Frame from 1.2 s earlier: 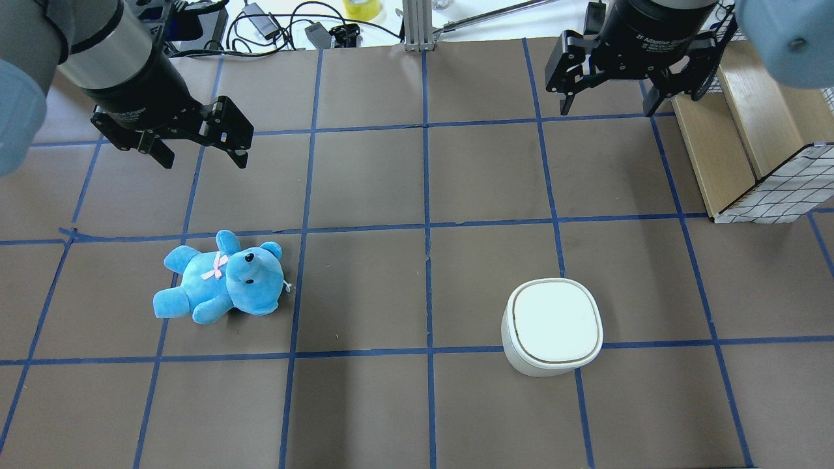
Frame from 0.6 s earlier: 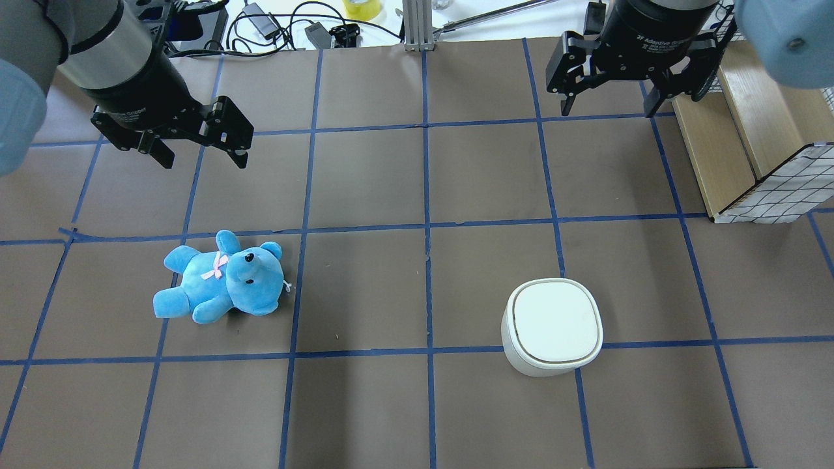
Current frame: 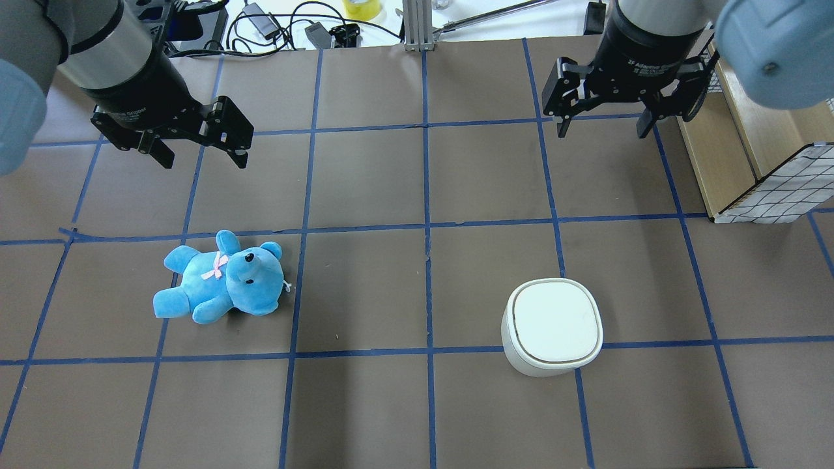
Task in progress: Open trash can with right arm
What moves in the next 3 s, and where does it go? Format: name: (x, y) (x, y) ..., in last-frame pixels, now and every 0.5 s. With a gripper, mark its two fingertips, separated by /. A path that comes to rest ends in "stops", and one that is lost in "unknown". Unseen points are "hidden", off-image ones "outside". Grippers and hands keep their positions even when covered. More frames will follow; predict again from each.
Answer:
robot's right gripper: (564, 131)/(638, 132) (574, 213)/(611, 214) (589, 295)/(589, 295) (577, 316)/(577, 316) (575, 310)/(576, 310) (554, 238)/(610, 238) (560, 143)/(635, 143)

